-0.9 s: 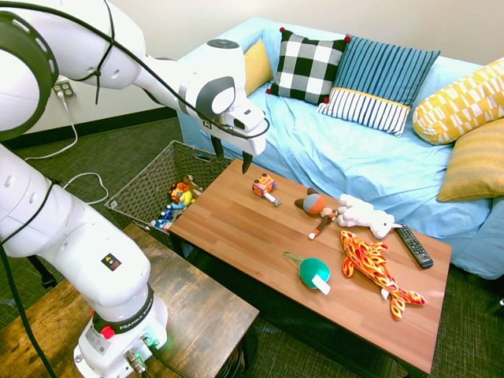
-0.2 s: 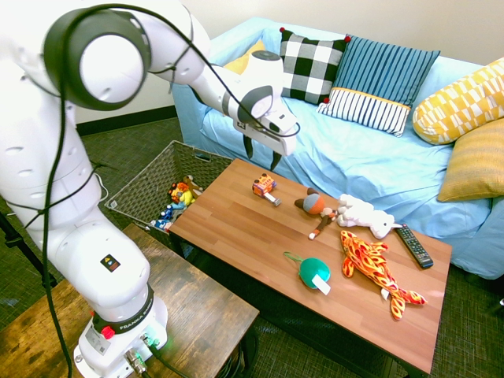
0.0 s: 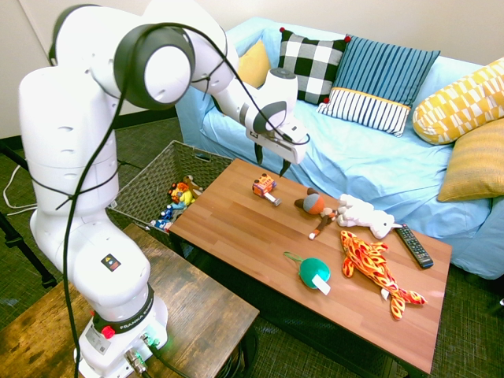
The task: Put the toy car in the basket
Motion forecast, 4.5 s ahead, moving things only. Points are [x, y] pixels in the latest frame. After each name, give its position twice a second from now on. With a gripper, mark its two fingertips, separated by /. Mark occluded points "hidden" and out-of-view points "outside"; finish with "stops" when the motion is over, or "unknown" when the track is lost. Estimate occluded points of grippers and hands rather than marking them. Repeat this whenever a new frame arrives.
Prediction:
orange toy truck with gray ladder: [265, 188] [265, 188] [265, 188] [266, 188] [254, 180] [235, 168] [217, 155] [184, 160] [180, 170] hidden
gripper: [281, 176]/[262, 165] [279, 181]/[261, 171] [271, 183]/[254, 175] [274, 191]/[257, 183] [272, 190]/[256, 182] [268, 185]/[256, 180] [232, 149]/[220, 148] [184, 159]/[172, 160] [184, 168]/[173, 169] [197, 154]/[181, 155]

